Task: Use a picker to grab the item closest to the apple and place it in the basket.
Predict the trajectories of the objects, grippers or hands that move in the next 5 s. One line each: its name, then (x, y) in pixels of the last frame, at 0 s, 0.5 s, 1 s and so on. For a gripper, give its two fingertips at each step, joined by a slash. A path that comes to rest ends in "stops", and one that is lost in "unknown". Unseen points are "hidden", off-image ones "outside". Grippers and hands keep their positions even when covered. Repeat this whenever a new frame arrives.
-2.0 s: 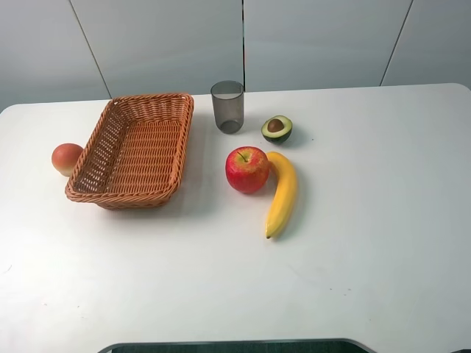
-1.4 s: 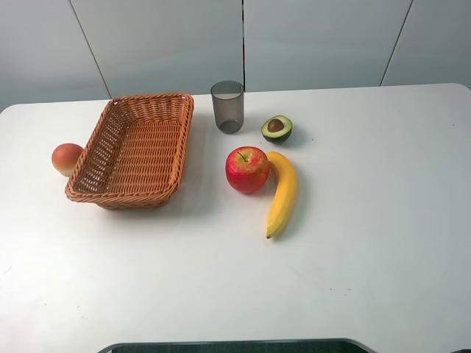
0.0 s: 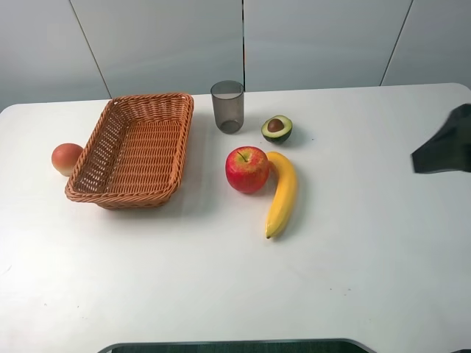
red apple: (247, 170) (247, 170) (247, 170) (247, 170) (247, 170) (247, 169) (246, 168) (244, 173) (233, 202) (220, 191) (219, 190)
black robot gripper: (414, 165)/(470, 160) (307, 198)/(368, 192) (286, 184)/(345, 179) (276, 178)/(331, 174) (268, 187)/(321, 181) (264, 188)/(316, 181) (264, 195)/(315, 189) (267, 202)/(314, 196) (283, 201)/(303, 197) stops

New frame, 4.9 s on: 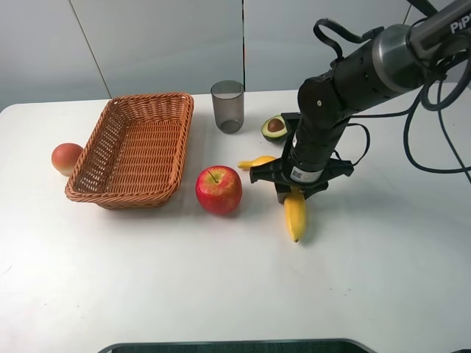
yellow banana: (285, 188) (297, 173) (302, 135) (260, 104) (176, 85) (153, 103) (145, 109) (145, 151) stops
black robot gripper: (282, 201)/(303, 197) (294, 186)/(317, 182) (298, 150)/(322, 145) (256, 123)/(281, 117) (175, 102)/(198, 99) (151, 118)/(174, 116) (143, 124)/(166, 121) (140, 129)/(194, 122) (218, 116)/(269, 110) (359, 129)/(419, 131) (466, 129)/(470, 134)

